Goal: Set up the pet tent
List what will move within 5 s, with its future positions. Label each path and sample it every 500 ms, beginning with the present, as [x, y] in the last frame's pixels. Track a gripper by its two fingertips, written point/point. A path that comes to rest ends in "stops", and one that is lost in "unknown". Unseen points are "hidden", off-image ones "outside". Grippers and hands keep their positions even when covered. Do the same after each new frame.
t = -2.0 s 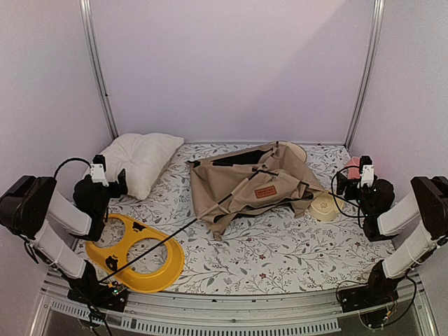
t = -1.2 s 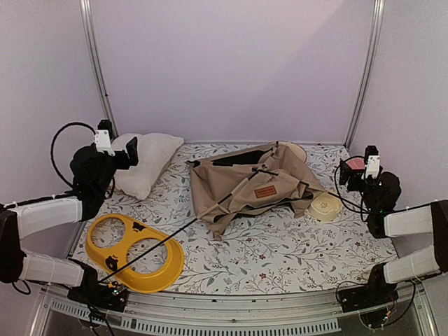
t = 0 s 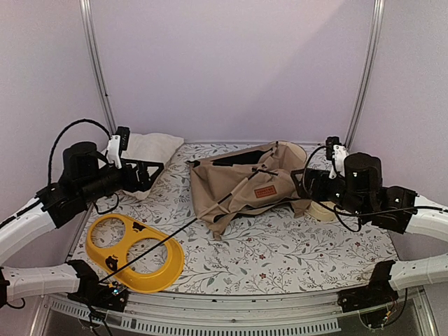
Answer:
beige pet tent with black poles: [251, 183] [251, 183] [251, 183] [251, 181] [257, 174] [252, 174] [251, 174] [251, 174] [259, 169] [267, 163] [269, 160]
robot's left gripper: [142, 164]/[163, 166] [154, 193]/[172, 198] [168, 234]/[183, 242] [182, 234]/[182, 234] [219, 210]/[219, 210] [237, 198]/[237, 198] [175, 188]/[193, 194] [166, 224]/[178, 229] [204, 217]/[205, 217] [238, 206]/[239, 206] [246, 204]/[247, 205]
robot's right gripper: [291, 174]/[317, 175] [258, 216]/[281, 213] [252, 215]/[274, 211] [248, 208]/[269, 203] [236, 207]/[257, 209] [240, 191]/[255, 200] [242, 191]/[257, 199] [247, 190]/[262, 197] [245, 191]/[259, 198] [239, 186]/[248, 193] [238, 183]/[242, 186]

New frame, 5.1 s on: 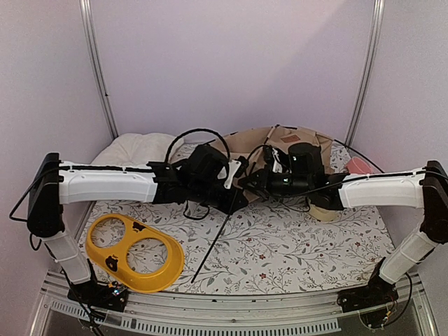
beige pet tent with black poles: [270, 160] [267, 157] [265, 152] [265, 151] [265, 150] [265, 150] [266, 148] [267, 145] [270, 139] [275, 135] [277, 134]
robot's left gripper: [246, 204]/[247, 204] [231, 209]/[241, 214] [223, 251]/[230, 256] [218, 265]/[223, 269] [220, 265]/[224, 268] [223, 263]/[226, 265] [223, 268]/[224, 268] [228, 255]/[229, 256] [237, 238]/[238, 238] [247, 226]/[248, 227] [250, 218]/[251, 219]
robot's right gripper: [239, 184]/[240, 184] [245, 182]/[246, 183] [247, 175]/[247, 176] [248, 175]/[249, 176] [249, 174]/[250, 175] [249, 175]/[250, 175] [250, 174]/[250, 174] [251, 160]/[259, 165] [267, 157]/[280, 160] [267, 165]/[276, 167] [251, 170]/[263, 166]

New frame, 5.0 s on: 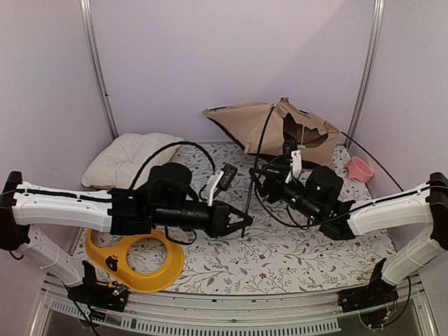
beige pet tent with black poles: [277, 134] [278, 134] [278, 134] [279, 134] [279, 134] [271, 138] [259, 143] [261, 143] stops
robot's left gripper: [250, 219]/[251, 219] [255, 213]/[255, 214] [257, 214]/[257, 214] [259, 213]/[259, 213] [261, 211]/[261, 211] [242, 208]/[242, 208] [228, 217]/[228, 217] [231, 191]/[231, 191] [248, 186]/[248, 185] [252, 183]/[253, 183] [251, 179]/[251, 178]
robot's right gripper: [251, 169]/[263, 167] [240, 178]/[259, 169] [239, 156]/[257, 150] [248, 147]/[262, 143] [257, 149]/[258, 149] [250, 174]/[251, 173] [240, 203]/[241, 202] [243, 204]/[244, 203] [237, 217]/[238, 216] stops

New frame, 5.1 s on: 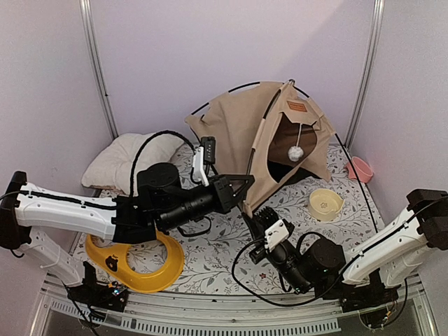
beige pet tent with black poles: [262, 141] [261, 140] [259, 141] [257, 140] [255, 138] [255, 138] [255, 137] [251, 136] [244, 134] [236, 132] [230, 134]
robot's left gripper: [250, 176]/[251, 176] [258, 180]/[259, 180] [259, 179]/[259, 179] [259, 177]/[260, 177] [258, 176]/[259, 176] [259, 178]/[259, 178] [257, 176]/[258, 176] [256, 176]/[257, 176] [252, 175]/[252, 175] [248, 174]/[248, 174] [247, 175]/[247, 174]
robot's right gripper: [241, 217]/[242, 217] [241, 220]/[242, 219] [243, 221]/[244, 220] [243, 220]/[244, 219] [245, 218]/[246, 217] [244, 218]/[245, 217] [245, 215]/[246, 215] [245, 212]/[246, 211] [244, 209]/[245, 208] [240, 206]/[240, 205] [240, 204]/[240, 203]

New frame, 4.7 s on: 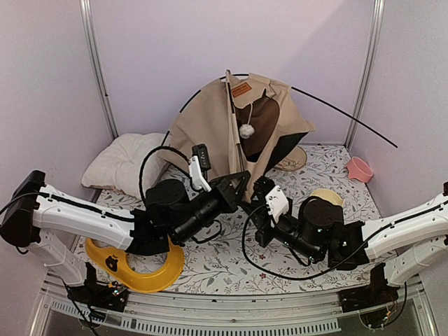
beige pet tent with black poles: [233, 132] [227, 135] [221, 139] [219, 143] [220, 144] [223, 142] [226, 141] [227, 141] [227, 140] [229, 140] [232, 141]
robot's left gripper: [248, 175]/[248, 175] [245, 174]/[246, 174] [237, 175]/[245, 172] [220, 167]/[227, 162] [221, 171]/[221, 171] [225, 173]/[225, 173] [229, 178]/[229, 177] [231, 178]/[232, 177] [233, 177]/[234, 176] [237, 178]/[238, 178] [243, 185]/[244, 185]
robot's right gripper: [240, 205]/[240, 205] [238, 203]/[239, 202] [237, 203]/[238, 202] [235, 206]/[236, 205] [234, 212]/[235, 211] [231, 216]/[234, 212] [229, 216]/[234, 211] [234, 217]/[240, 212] [237, 210]/[239, 209] [240, 210]/[243, 207] [240, 202]/[252, 192]

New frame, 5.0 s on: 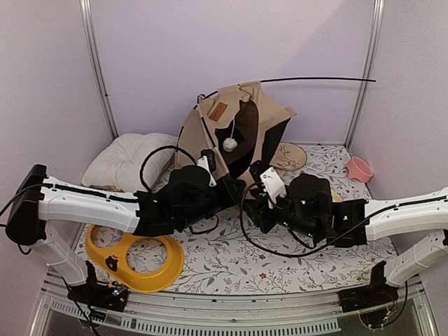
robot's left gripper: [243, 185]/[244, 185] [241, 180]/[242, 180] [243, 175]/[243, 175] [241, 172]/[242, 171] [240, 170]/[241, 170] [240, 170]/[241, 170] [239, 170]/[240, 169] [239, 169]/[239, 169] [240, 169]/[241, 169] [240, 168]/[241, 168] [234, 167]/[235, 166]
robot's right gripper: [239, 202]/[250, 192] [269, 224]/[280, 212] [258, 227]/[267, 214] [252, 209]/[253, 208] [246, 213]/[246, 213] [243, 216]/[243, 216] [250, 212]/[250, 212] [243, 218]/[243, 218] [245, 217]/[245, 217] [251, 209]/[251, 209] [248, 210]/[248, 210]

